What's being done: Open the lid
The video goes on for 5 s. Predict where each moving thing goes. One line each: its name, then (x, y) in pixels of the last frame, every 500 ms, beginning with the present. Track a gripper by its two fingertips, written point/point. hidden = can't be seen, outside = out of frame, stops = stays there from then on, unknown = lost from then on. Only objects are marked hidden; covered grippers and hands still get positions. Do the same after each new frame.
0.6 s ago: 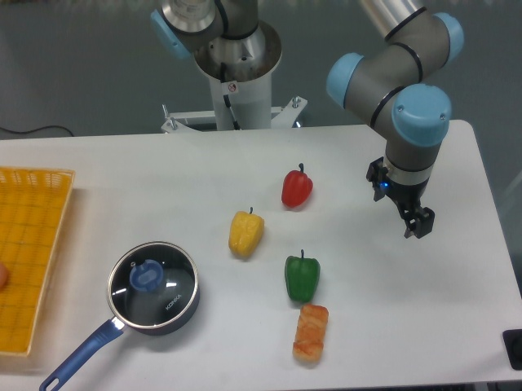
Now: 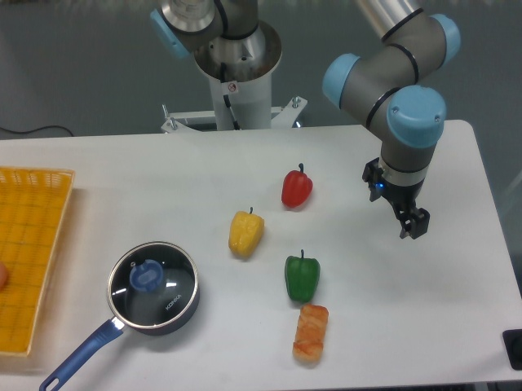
gripper: (405, 234)/(377, 200) (405, 235)/(376, 202) (388, 231)/(354, 201) (344, 222)/(312, 192) (277, 221)/(250, 190) (242, 236)/(223, 200) (205, 258)/(190, 219) (184, 271)/(167, 233) (180, 288)/(162, 250) (173, 288)/(156, 250) (162, 290)/(146, 253)

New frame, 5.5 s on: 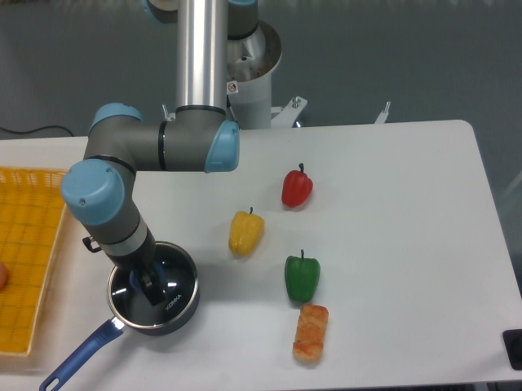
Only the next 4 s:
glass pot lid with blue knob: (153, 285) (153, 285) (153, 285) (152, 285) (152, 284) (151, 283) (151, 279) (158, 271) (182, 264)
gripper: (160, 299)/(144, 261) (158, 299)/(142, 261) (157, 300)/(142, 262) (154, 298)/(141, 265) (153, 296)/(141, 265) (153, 294)/(142, 268) (151, 291)/(141, 266) (155, 281)/(145, 256) (186, 273)/(174, 249)

